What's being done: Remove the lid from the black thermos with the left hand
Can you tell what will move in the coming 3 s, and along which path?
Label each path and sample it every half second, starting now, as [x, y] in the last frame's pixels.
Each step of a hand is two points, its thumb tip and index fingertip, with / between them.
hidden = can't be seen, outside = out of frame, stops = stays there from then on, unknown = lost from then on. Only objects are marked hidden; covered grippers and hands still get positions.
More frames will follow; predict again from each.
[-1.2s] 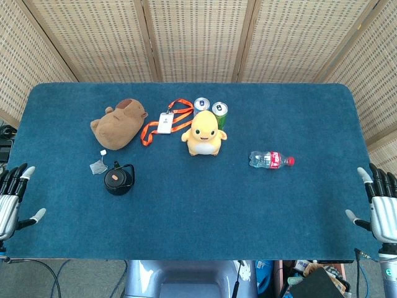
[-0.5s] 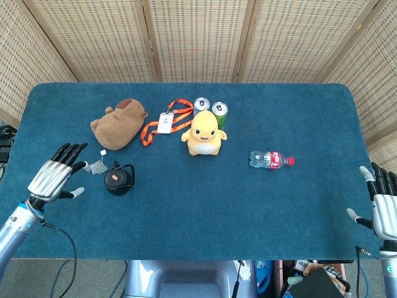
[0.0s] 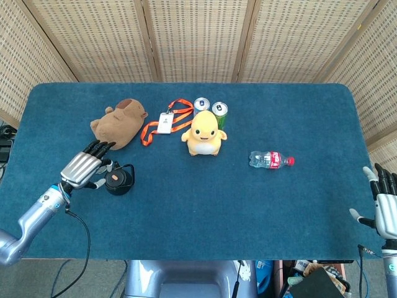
black thermos lid: [115, 178] [115, 178] [115, 178] [115, 178] [109, 179] [92, 190] [99, 195]
left hand: [104, 181]/[110, 169] [109, 180]/[113, 172] [112, 180]/[116, 174] [113, 180]/[116, 175] [108, 180]/[111, 174] [90, 192]/[93, 185] [94, 197]/[99, 187]

